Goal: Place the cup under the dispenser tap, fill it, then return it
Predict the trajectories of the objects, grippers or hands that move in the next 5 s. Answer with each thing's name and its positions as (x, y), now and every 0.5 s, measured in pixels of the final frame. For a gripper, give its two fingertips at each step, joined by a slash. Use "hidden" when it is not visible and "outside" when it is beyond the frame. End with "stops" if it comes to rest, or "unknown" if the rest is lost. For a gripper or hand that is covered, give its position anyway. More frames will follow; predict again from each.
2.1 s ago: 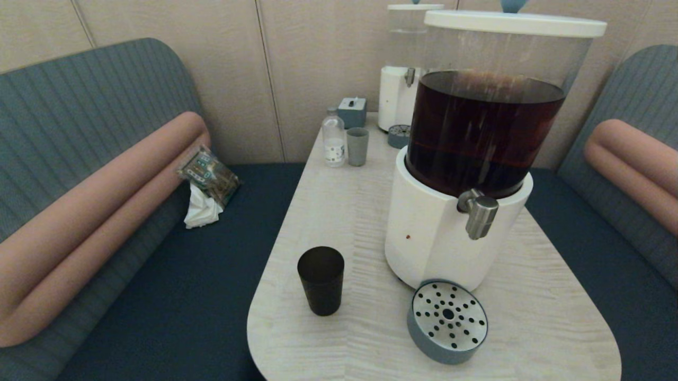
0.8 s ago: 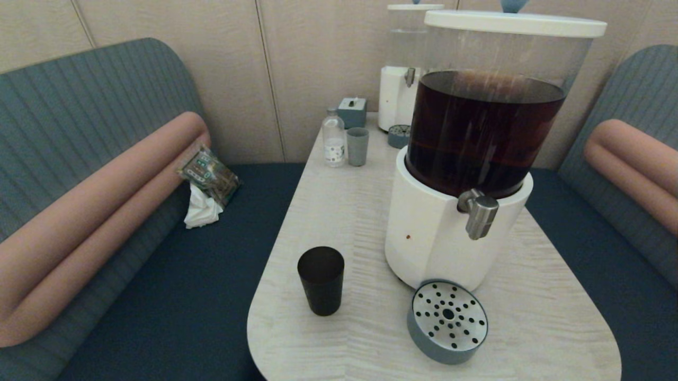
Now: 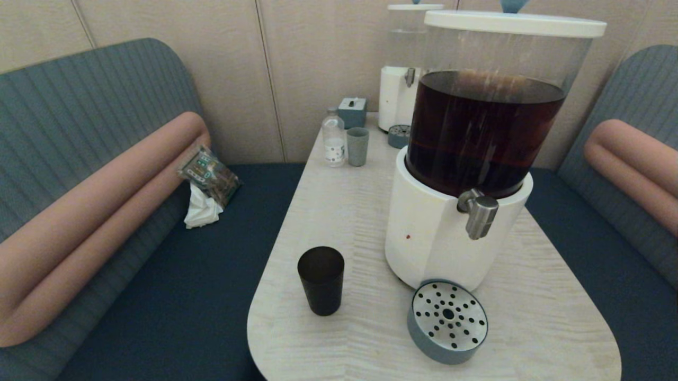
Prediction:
robot's left gripper: outside (47, 364)/(48, 365) (129, 306)/(130, 307) (173, 276)/(174, 277) (185, 254)/(206, 275) (208, 242)/(223, 286) (231, 252)/(246, 293) (250, 264)/(263, 309) (272, 264)/(285, 306) (279, 259)/(294, 297) (293, 261)/(306, 301)

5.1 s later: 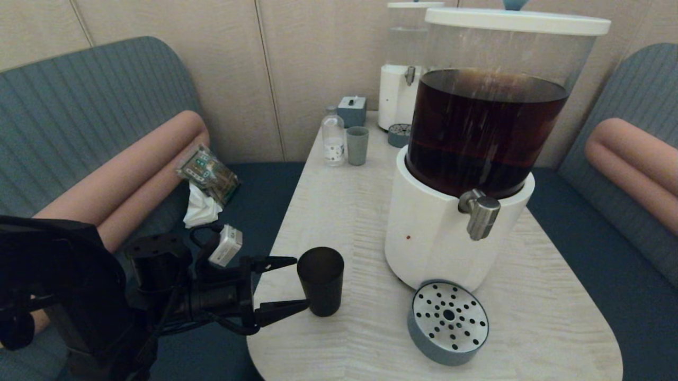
black cup: (321, 280) (323, 277) (324, 274) (323, 271) (322, 269) (318, 261) (327, 242) (376, 245) (422, 262) (436, 277) (444, 285)
robot's left gripper: (294, 260)/(307, 300) (306, 257)/(319, 294) (314, 258)/(329, 293) (316, 258)/(331, 293) (318, 264)/(328, 285) (314, 256)/(324, 278) (313, 236)/(327, 258) (364, 241)/(385, 270) (404, 254)/(428, 285) (419, 272)/(443, 305) (424, 273)/(448, 304)

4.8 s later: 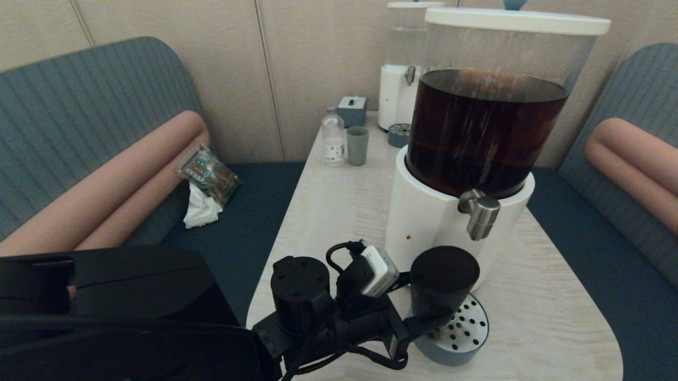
black cup: (442, 286) (447, 284) (452, 285) (452, 287) (453, 292) stops
robot's left gripper: (422, 276)/(445, 308) (427, 274)/(451, 303) (433, 274)/(456, 302) (432, 277)/(455, 305) (431, 283)/(455, 312) (432, 284)/(455, 313) (429, 279)/(463, 321) (424, 277)/(465, 328) (415, 280)/(458, 337) (393, 279)/(439, 340) (324, 244)/(353, 272)

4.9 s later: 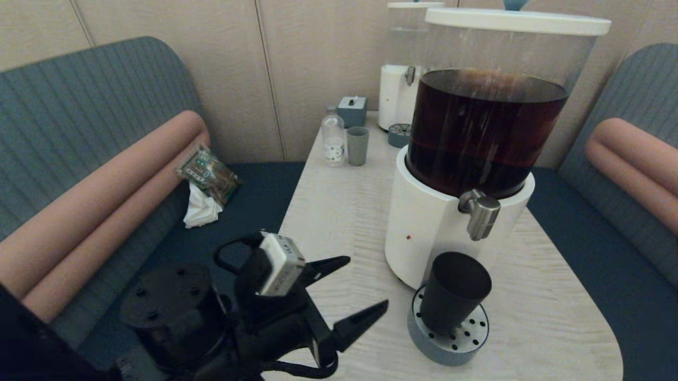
robot's left gripper: (346, 259)/(383, 301) (256, 211)/(257, 211) (100, 166)/(101, 166) outside outside outside outside outside outside stops

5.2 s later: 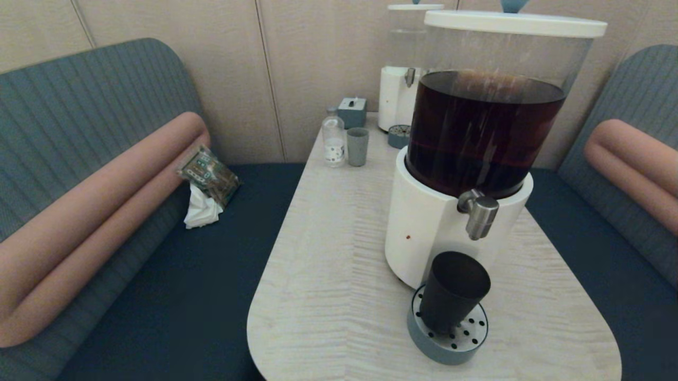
robot's right gripper: outside outside outside (500, 282)/(501, 281) outside outside (655, 181)/(656, 181) (563, 171)/(563, 171) (548, 182)/(549, 182) (514, 180)/(515, 180) (497, 189)/(499, 189)

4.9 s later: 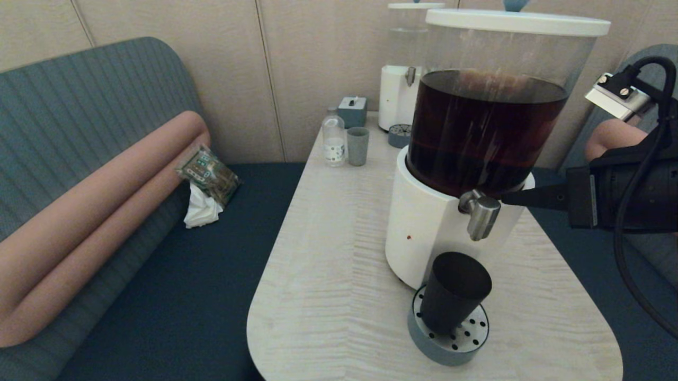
metal tap lever: (475, 196) (475, 196) (475, 196) (472, 195) (467, 193) (467, 193) (466, 194) (463, 196) stops
robot's right gripper: (501, 188)/(502, 188) (490, 189)/(491, 189) (483, 184)/(484, 184) (470, 184)/(471, 184) (463, 185)/(464, 185) (461, 188)/(462, 187) (457, 189)/(458, 188) (455, 186)/(456, 186) (451, 182)/(452, 182) (468, 179)/(469, 178) (498, 174)/(500, 174)

